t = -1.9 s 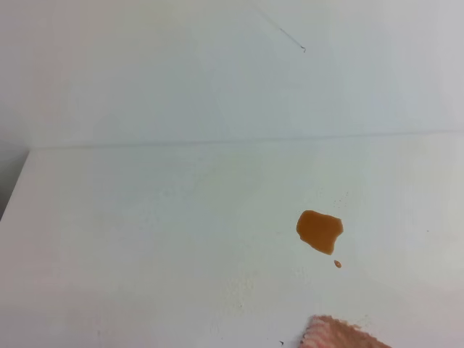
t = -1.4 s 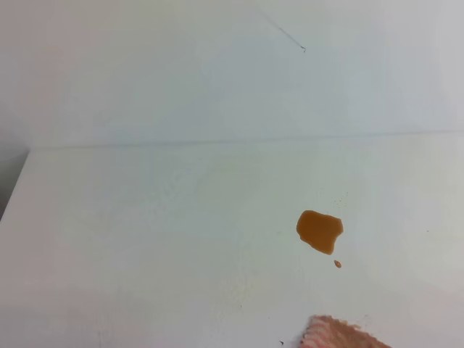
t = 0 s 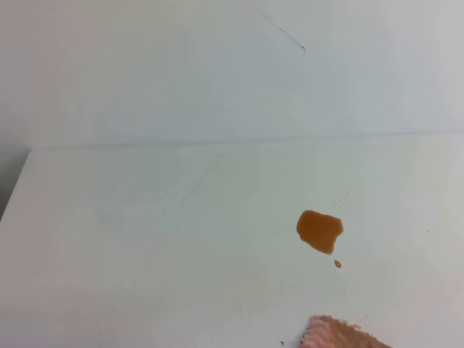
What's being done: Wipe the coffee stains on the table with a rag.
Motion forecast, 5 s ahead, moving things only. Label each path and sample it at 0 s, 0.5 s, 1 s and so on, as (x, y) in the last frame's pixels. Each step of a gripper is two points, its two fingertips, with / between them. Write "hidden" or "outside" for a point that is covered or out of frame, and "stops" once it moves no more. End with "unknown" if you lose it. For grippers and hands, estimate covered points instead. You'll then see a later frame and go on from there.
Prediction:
robot's right gripper: outside outside outside outside outside outside outside (443, 330)/(443, 330) outside (301, 305)/(301, 304) (274, 270)/(277, 255)

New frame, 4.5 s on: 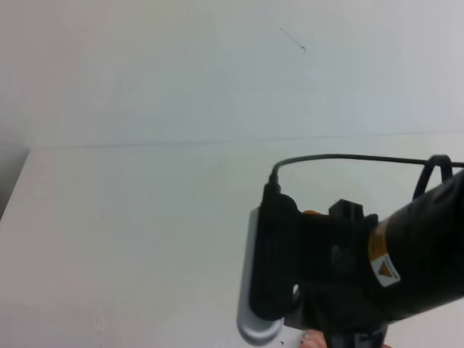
pink zigzag rag: (342, 342) (342, 342) (342, 342) (342, 342) (342, 342) (342, 342) (339, 344) (371, 278) (402, 212) (382, 208) (309, 233)
robot's right gripper: (301, 305)/(301, 304) (274, 270)/(277, 255) (238, 284)/(261, 226) outside/(348, 300) outside/(354, 322) outside/(354, 331) outside (333, 300)/(334, 300) (400, 180)/(400, 180) (373, 205)/(374, 205) (286, 232)/(286, 232)

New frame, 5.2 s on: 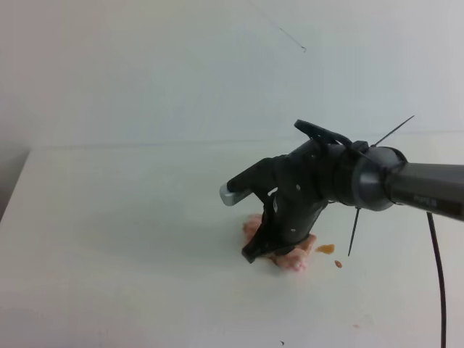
pink zigzag rag: (280, 243) (346, 253) (290, 273) (248, 294) (261, 318) (274, 341) (293, 242) (322, 233) (295, 238) (264, 241) (272, 257)
robot's right gripper: (286, 240)/(286, 240) (353, 255)/(353, 255) (279, 279)/(279, 279) (298, 239)/(298, 239) (392, 267)/(392, 267) (287, 328)/(287, 328) (278, 228)/(278, 228) (328, 208)/(328, 208) (268, 251)/(268, 251) (263, 232)/(266, 229) (261, 254)/(280, 238)

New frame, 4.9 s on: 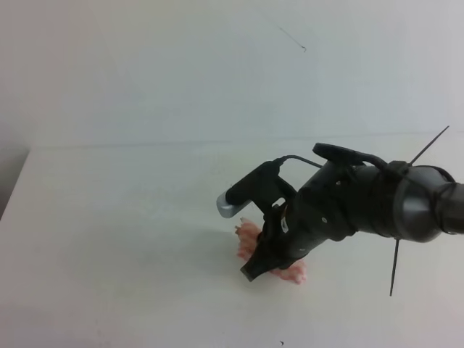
pink zigzag rag: (270, 253) (282, 271) stops
robot's right gripper: (262, 247)/(276, 235) (257, 253)/(295, 221) (291, 103)/(299, 98) outside outside outside outside outside outside outside outside

